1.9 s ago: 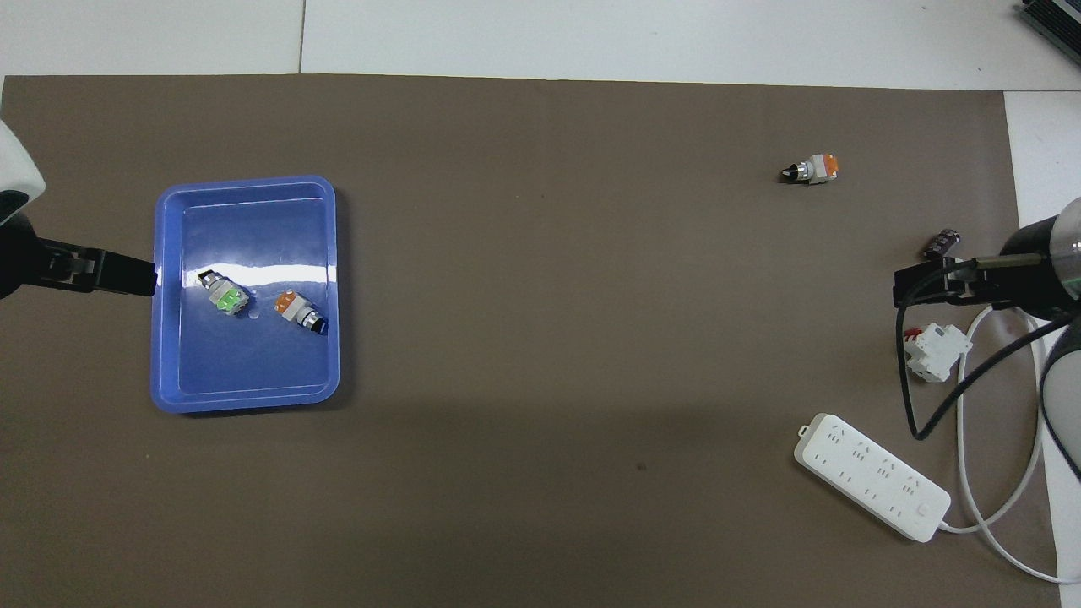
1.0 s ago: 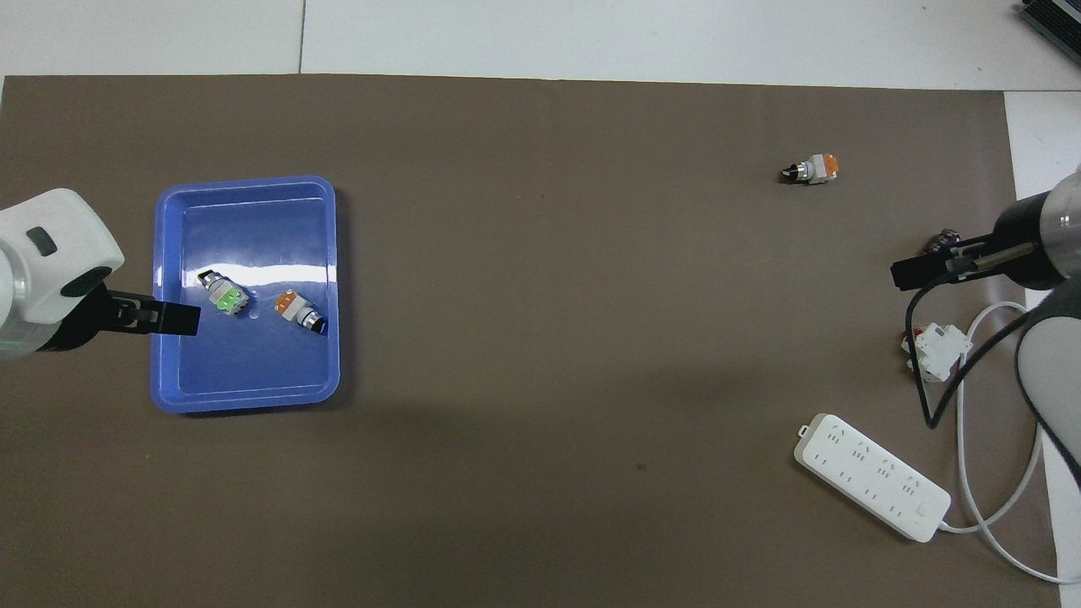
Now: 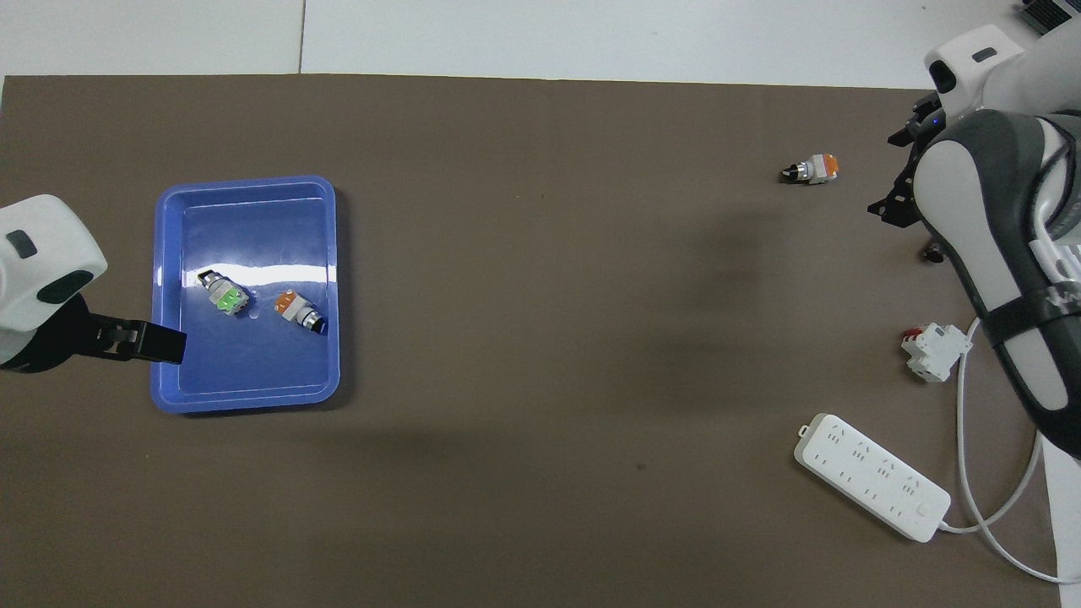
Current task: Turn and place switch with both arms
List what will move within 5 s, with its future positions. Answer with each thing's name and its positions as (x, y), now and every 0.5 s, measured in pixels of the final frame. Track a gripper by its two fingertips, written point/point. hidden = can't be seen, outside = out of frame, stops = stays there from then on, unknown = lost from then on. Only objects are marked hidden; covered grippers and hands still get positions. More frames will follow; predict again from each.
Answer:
orange and white selector switch: (811, 169) (811, 169) (811, 169) (811, 169) (811, 171) (812, 178) (798, 207) (716, 255) (640, 283) (584, 294) (554, 299)
robot's left gripper: (174, 352)/(83, 344) (171, 351)/(80, 344) (174, 352)/(83, 344) (150, 349)/(57, 346) (150, 349)/(57, 346) (150, 349)/(57, 347) (152, 350)/(59, 347) (193, 353)/(105, 347) (301, 368)/(236, 388) (420, 323)/(381, 376) (489, 295)/(475, 345)
robot's right gripper: (907, 138)/(887, 203) (857, 132)/(852, 191) (844, 129)/(844, 187) (837, 142)/(840, 197) (829, 160)/(830, 187) (830, 149)/(832, 175) (807, 203)/(810, 233) (701, 246)/(707, 280) (628, 271)/(635, 306) (587, 277)/(591, 313) (556, 283)/(560, 321)

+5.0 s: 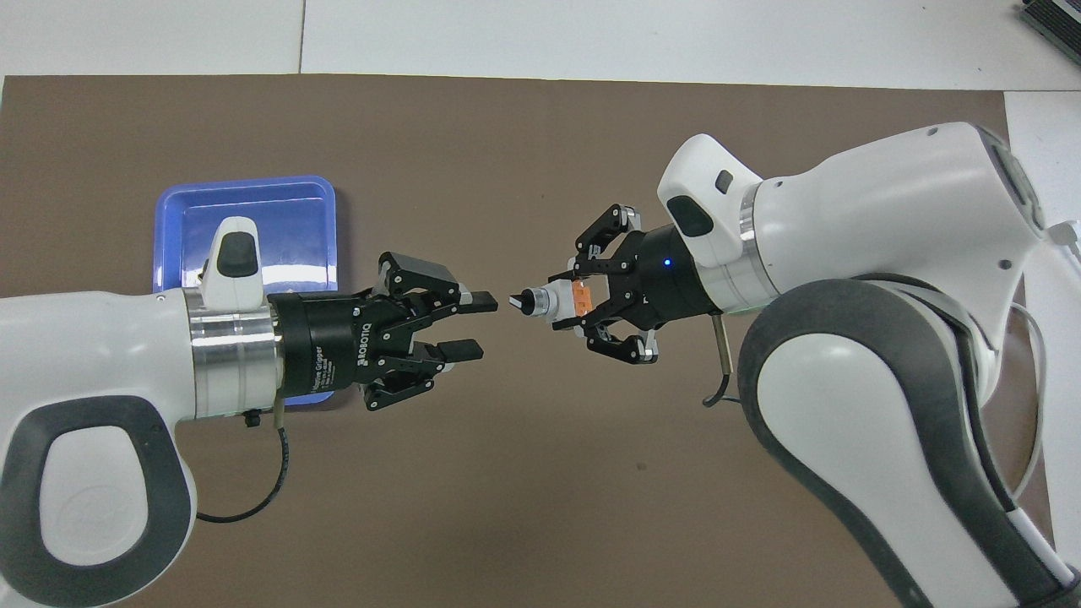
robot's left gripper: (487, 295)/(473, 346) (519, 293)/(510, 333) (521, 281)/(515, 318) (525, 282)/(520, 309) (525, 291)/(524, 300) (526, 291)/(524, 299) (528, 291)/(525, 299) (531, 294)/(526, 298) stops

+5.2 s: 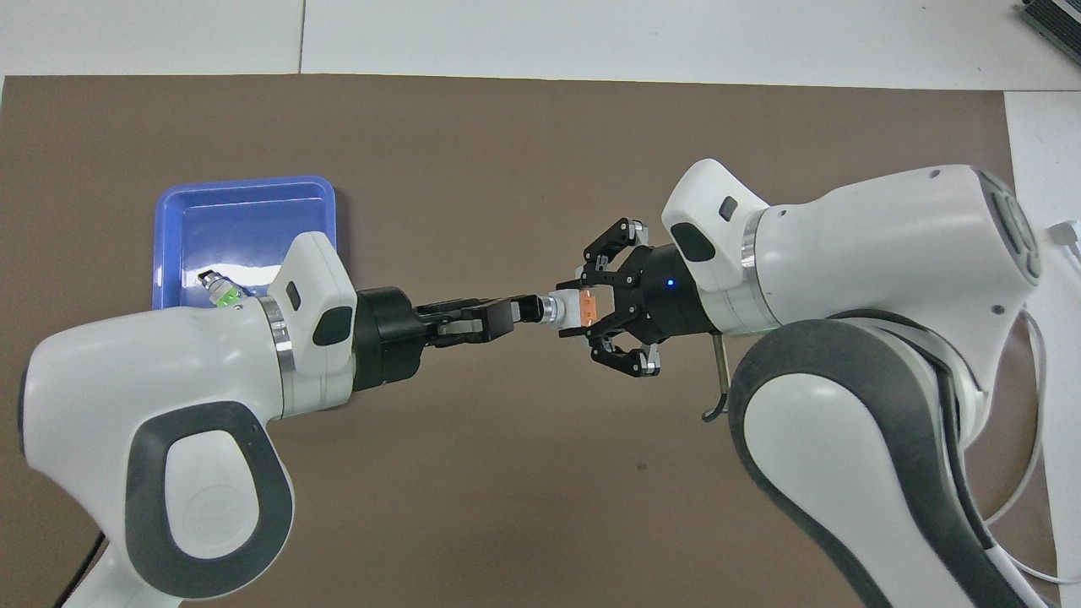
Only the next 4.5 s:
orange and white selector switch: (562, 307) (555, 320) (495, 330) (388, 332) (267, 343) (243, 339) (264, 334) (297, 346) stops
robot's left gripper: (539, 307)/(533, 307) (535, 311)/(529, 311) (477, 322)/(470, 321) (349, 318)/(342, 318) (244, 336)/(237, 336) (227, 322)/(220, 324) (244, 311)/(196, 326) (248, 300)/(191, 323) (257, 290)/(187, 313) (220, 276)/(135, 286)
robot's right gripper: (559, 278)/(563, 338) (567, 260)/(572, 347) (645, 244)/(642, 327) (788, 210)/(757, 281) (893, 201)/(822, 242) (964, 224)/(873, 224) (985, 267)/(891, 258) (987, 294)/(894, 284) stops

